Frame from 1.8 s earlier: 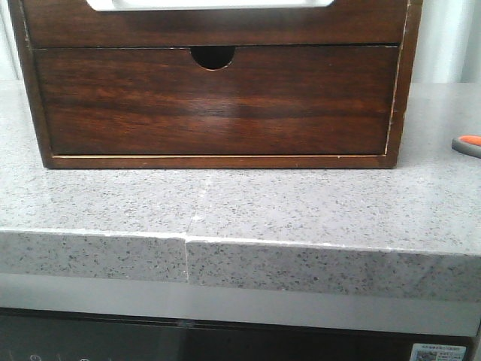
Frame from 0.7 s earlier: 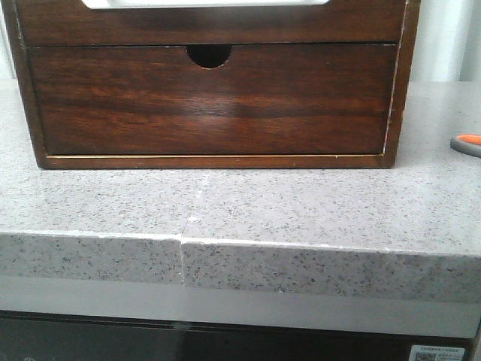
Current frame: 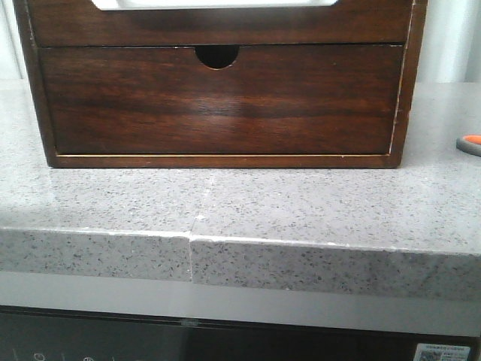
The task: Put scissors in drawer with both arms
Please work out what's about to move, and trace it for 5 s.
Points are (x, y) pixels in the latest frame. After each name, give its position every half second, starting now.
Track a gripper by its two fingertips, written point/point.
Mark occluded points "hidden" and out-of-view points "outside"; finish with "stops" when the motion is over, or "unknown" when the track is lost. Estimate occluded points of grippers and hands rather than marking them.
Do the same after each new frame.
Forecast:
dark wooden drawer with white handle: (218, 19) (215, 19) (215, 19) (215, 19) (215, 19) (216, 19) (219, 18) (220, 18) (221, 20) (226, 20) (228, 22)
left gripper: outside (100, 33)/(96, 23) outside outside outside (162, 14)/(157, 7) (166, 5)/(162, 0) (154, 3)/(150, 0) outside outside outside

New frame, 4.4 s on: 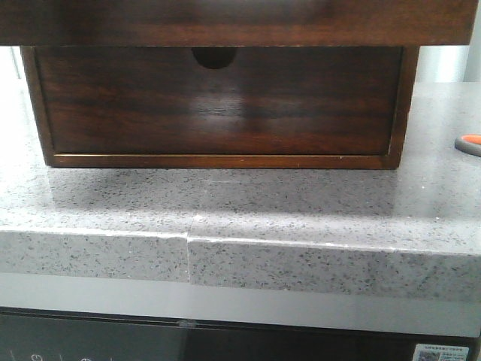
dark wooden drawer with white handle: (225, 20) (228, 22) (231, 24) (232, 28) (233, 32) stops

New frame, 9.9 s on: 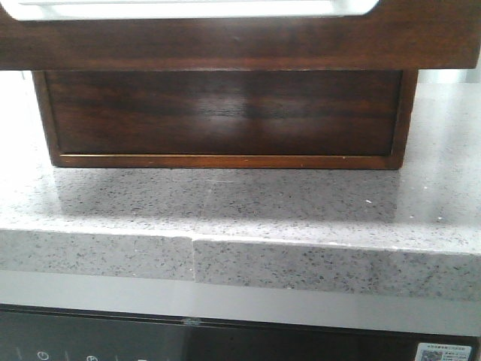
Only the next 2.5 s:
dark wooden drawer with white handle: (233, 32) (238, 32) (243, 32) (236, 32) (230, 33) (228, 33)

